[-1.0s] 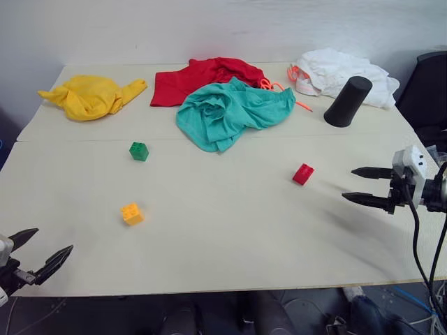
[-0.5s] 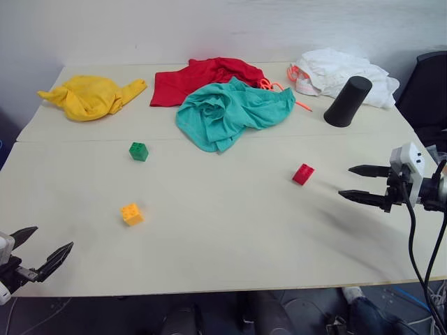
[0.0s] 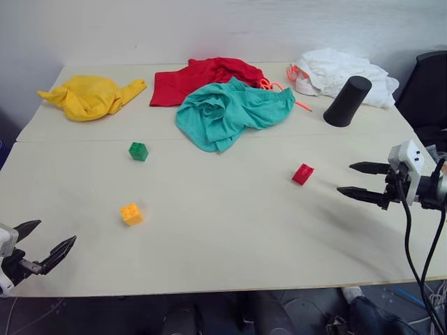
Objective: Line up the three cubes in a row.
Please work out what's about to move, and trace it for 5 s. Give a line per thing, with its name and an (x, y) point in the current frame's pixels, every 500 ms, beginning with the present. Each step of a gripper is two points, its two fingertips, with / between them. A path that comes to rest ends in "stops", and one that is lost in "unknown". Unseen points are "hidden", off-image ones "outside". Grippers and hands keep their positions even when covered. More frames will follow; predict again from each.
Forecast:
red cube: (303, 174) (303, 174) (300, 172) (276, 213) (265, 231) stops
green cube: (139, 151) (138, 152) (135, 152) (135, 152) (139, 151) (141, 150) (142, 150) (141, 150) (141, 150) (142, 148) (171, 179)
left gripper: (41, 221)/(77, 236) (137, 184)/(154, 217) (192, 175)/(197, 216) (191, 195)/(191, 238) (197, 208)/(192, 252) (137, 204)/(149, 235) (62, 199)/(94, 214) (102, 162)/(129, 171) (131, 148)/(149, 153) (136, 146)/(151, 152) (170, 173)/(180, 189)
right gripper: (349, 166)/(337, 188) (318, 156)/(308, 179) (298, 166)/(289, 182) (272, 204)/(269, 223) (260, 223)/(259, 241) (262, 197)/(264, 223) (265, 165)/(269, 200) (258, 165)/(260, 202) (255, 165)/(255, 203) (255, 166)/(254, 204) (263, 190)/(267, 229)

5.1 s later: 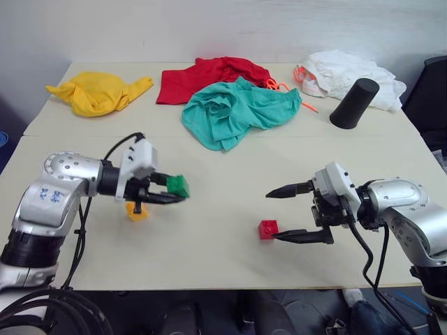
green cube: (178, 186) (199, 223) (199, 224) (200, 227) stops
yellow cube: (136, 211) hidden hidden hidden hidden (137, 210) (136, 211) (135, 211) (135, 216) (137, 223) (141, 228)
left gripper: (179, 180)/(186, 198) (200, 217)/(203, 233) (197, 214)/(199, 235) (193, 210)/(195, 237) (164, 203)/(169, 236) (94, 206)/(111, 235) (106, 205)/(120, 232) (131, 198)/(140, 223) (136, 205)/(142, 226) (140, 216)/(142, 235) (145, 218)/(141, 243)
right gripper: (265, 196)/(271, 235) (278, 213)/(284, 253) (279, 211)/(284, 250) (277, 207)/(282, 246) (275, 202)/(280, 240) (271, 194)/(279, 232) (263, 191)/(271, 230) (260, 190)/(266, 228) (265, 194)/(272, 233) (274, 202)/(281, 241) (284, 207)/(290, 246)

